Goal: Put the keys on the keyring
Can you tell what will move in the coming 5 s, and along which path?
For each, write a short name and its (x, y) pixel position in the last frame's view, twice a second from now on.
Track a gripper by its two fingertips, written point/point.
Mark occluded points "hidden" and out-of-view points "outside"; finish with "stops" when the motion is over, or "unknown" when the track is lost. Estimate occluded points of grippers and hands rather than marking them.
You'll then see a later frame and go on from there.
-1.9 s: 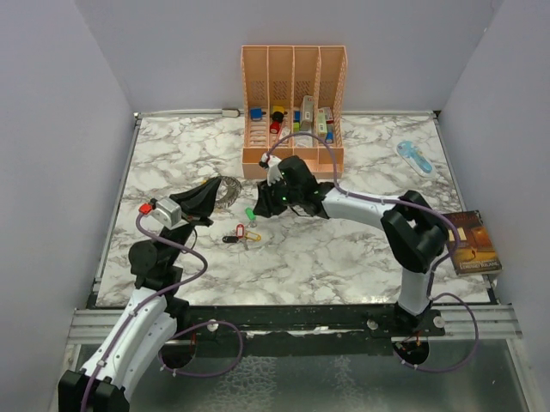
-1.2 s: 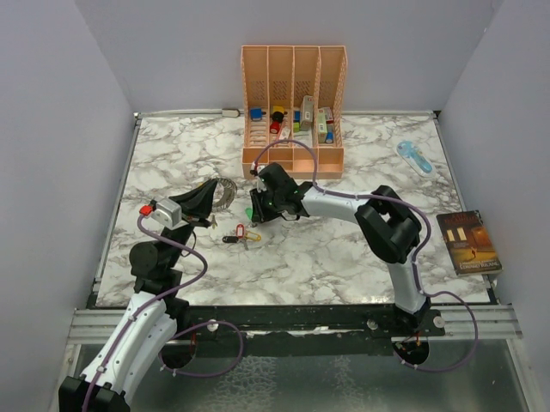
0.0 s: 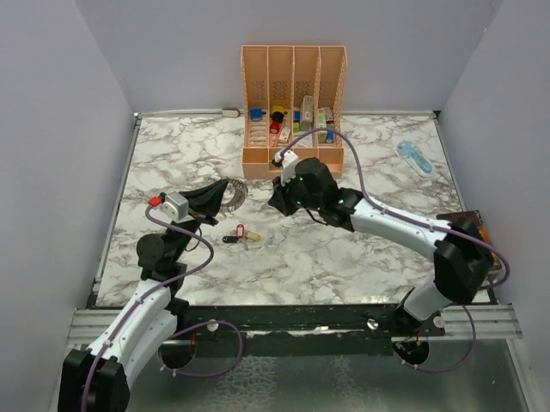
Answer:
large metal keyring with clips: (231, 195) (240, 199) (244, 203) stops
key with green tag: hidden (269, 201) (259, 203) (248, 202) (245, 202) (241, 198) (240, 196) (244, 200) (248, 205) stops
robot's left gripper: (225, 178)/(225, 179) (236, 184)/(237, 184) (242, 189)/(242, 189) (243, 191)/(244, 191) stops
robot's right gripper: (268, 203)/(269, 202) (270, 199)/(270, 198) (260, 197)/(260, 196) (248, 197)/(248, 196) (247, 197)/(247, 196) (245, 191)/(246, 190) (245, 190)/(246, 189) (254, 199)/(254, 198) (250, 204)/(251, 203) (250, 198)/(251, 197) (247, 195)/(248, 194)

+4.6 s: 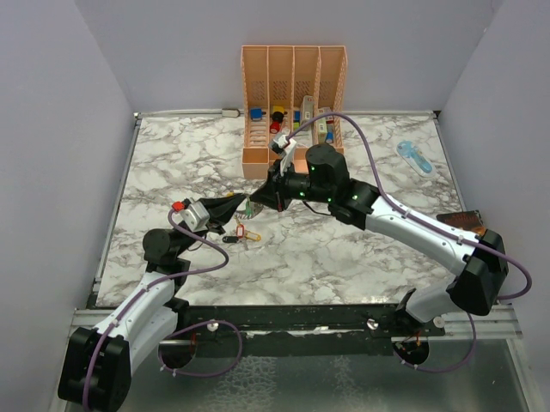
large metal keyring with clips: (245, 205) (245, 204) (244, 204) (243, 203) (249, 210) (254, 216) (256, 219) stops
key with green tag: (248, 206) (244, 204) (246, 206) (246, 206) (251, 209) (255, 212) stops
robot's left gripper: (244, 193)/(244, 194) (244, 193)/(244, 194) (244, 193)/(244, 193) (244, 193)/(244, 193) (248, 197)/(248, 198) (253, 201)/(254, 202) (255, 204)/(255, 205) stops
robot's right gripper: (250, 198)/(251, 197) (247, 194)/(247, 194) (248, 195)/(248, 194) (248, 197)/(251, 194) (261, 188)/(267, 180) (254, 206)/(255, 199) (258, 211)/(258, 206) (257, 210)/(258, 205) (255, 206)/(256, 202) stops

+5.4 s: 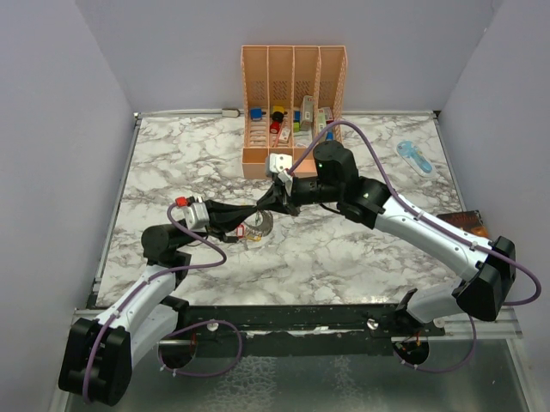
large metal keyring with clips: (257, 221) (259, 222) (268, 221) (282, 221) (286, 221) (290, 221) (293, 216) stops
key with green tag: (257, 214) (260, 216) (268, 218) (279, 219) (282, 216) (286, 212) (288, 207) (291, 205) stops
robot's left gripper: (256, 207)/(257, 207) (258, 206)/(258, 207) (259, 201)/(260, 204) (259, 196)/(262, 202) (263, 195)/(266, 203) (272, 193)/(276, 205) (280, 193)/(284, 206) (286, 191)/(291, 202) (292, 195)/(297, 207) stops
robot's right gripper: (256, 207)/(256, 205) (258, 209)/(258, 208) (270, 209)/(270, 208) (280, 209)/(280, 208) (281, 198)/(283, 197) (288, 202)/(289, 202) (293, 195)/(294, 195) stops

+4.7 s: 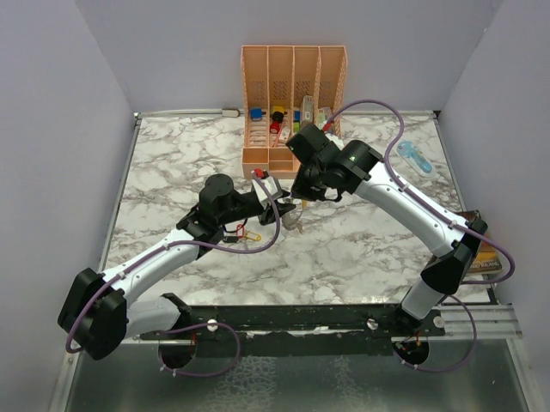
large metal keyring with clips: (295, 213) (294, 212) (297, 212) (299, 215) (298, 220) (296, 233) (293, 246) (286, 253) stops
key with green tag: (292, 203) (291, 203) hidden hidden hidden hidden hidden hidden (282, 244) stops
robot's left gripper: (292, 195)/(296, 205) (291, 198)/(294, 208) (290, 199)/(293, 206) (292, 201)/(293, 203) (295, 207)/(295, 209) (293, 225)/(293, 227) (291, 232)/(290, 235) (285, 242)/(284, 244) stops
robot's right gripper: (294, 194)/(295, 195) (294, 194)/(295, 194) (294, 196)/(295, 196) (293, 195)/(295, 196) (296, 198)/(298, 199) (300, 186)/(309, 189) (305, 198)/(318, 184) (297, 226)/(300, 215) (292, 245)/(292, 236) (285, 242)/(285, 238) (284, 243)/(284, 242)

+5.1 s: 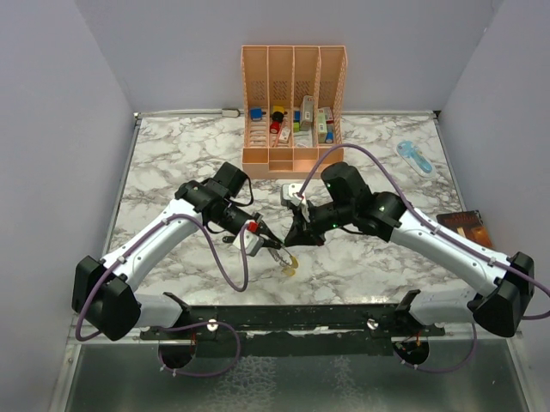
large metal keyring with clips: (283, 256) (287, 252) (290, 244) (291, 239) (289, 237) (289, 231) (297, 230) (297, 228) (293, 231) stops
key with green tag: (283, 245) (286, 243) (289, 233) (290, 222) (291, 212) (291, 207) (295, 209) (296, 209) (292, 209) (292, 212) (292, 215)
robot's left gripper: (283, 245)/(282, 247) (285, 242)/(284, 245) (289, 231)/(288, 233) (291, 212)/(290, 218) (291, 209)/(290, 214) (293, 200)/(291, 206) (293, 199)/(292, 205) (294, 204)/(291, 211) (296, 204)/(293, 212) (296, 207)/(295, 211) (295, 211)/(295, 211)
robot's right gripper: (284, 244)/(284, 243) (287, 245)/(287, 243) (290, 230)/(290, 228) (292, 221)/(292, 220) (293, 217)/(293, 216) (291, 211)/(292, 210) (297, 210)/(298, 209) (299, 210)/(299, 209) (295, 210)/(296, 209) stops

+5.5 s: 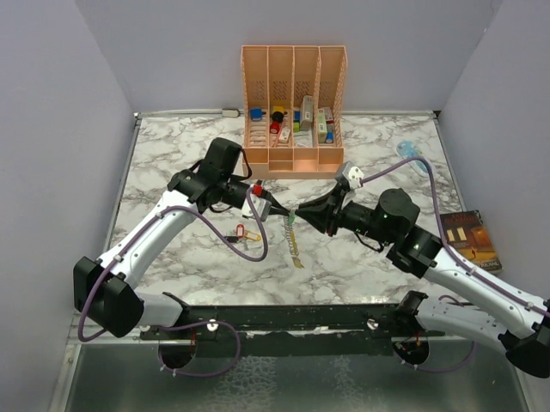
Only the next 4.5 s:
large metal keyring with clips: (290, 235) (280, 231) (273, 230) (269, 230) (273, 231) (272, 231) (272, 229) (272, 227) (276, 223) (282, 219)
key with green tag: (291, 217) (286, 213) (282, 215) (279, 215) (281, 215) hidden hidden hidden hidden hidden
robot's left gripper: (291, 214)/(290, 214) (285, 210)/(285, 210) (280, 215)/(280, 215) (279, 212)/(279, 212) (281, 210)/(281, 211) (282, 210)/(281, 210) (282, 209)/(282, 209) (283, 208)/(283, 208) (288, 203)/(286, 206) (298, 188)/(295, 195)
robot's right gripper: (295, 210)/(298, 206) (287, 219)/(298, 203) (284, 216)/(290, 208) (281, 217)/(287, 210) (279, 218)/(283, 212) (279, 215)/(281, 213) (279, 214)/(281, 211) (279, 212)/(280, 211) (282, 210)/(283, 209) (293, 201)/(294, 200)

